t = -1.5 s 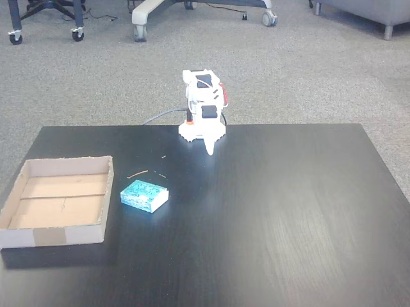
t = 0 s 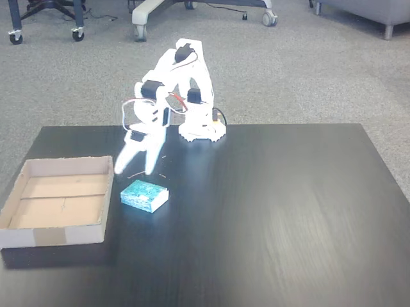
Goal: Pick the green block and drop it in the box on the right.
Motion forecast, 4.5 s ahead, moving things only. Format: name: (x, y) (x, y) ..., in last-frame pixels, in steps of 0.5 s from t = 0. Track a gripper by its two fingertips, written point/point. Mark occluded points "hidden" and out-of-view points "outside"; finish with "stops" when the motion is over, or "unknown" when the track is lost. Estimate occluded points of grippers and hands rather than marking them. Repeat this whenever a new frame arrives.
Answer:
teal and white block: (145, 196) (145, 196) (150, 190) (125, 137) (58, 176) (43, 201) stops
white robot gripper: (118, 173)/(148, 174) (122, 199)/(153, 188) (136, 201)/(152, 187) (107, 137)/(131, 136) (46, 163)/(78, 168) (83, 168)/(112, 176) (179, 158)/(188, 160) (216, 153)/(217, 153) stops

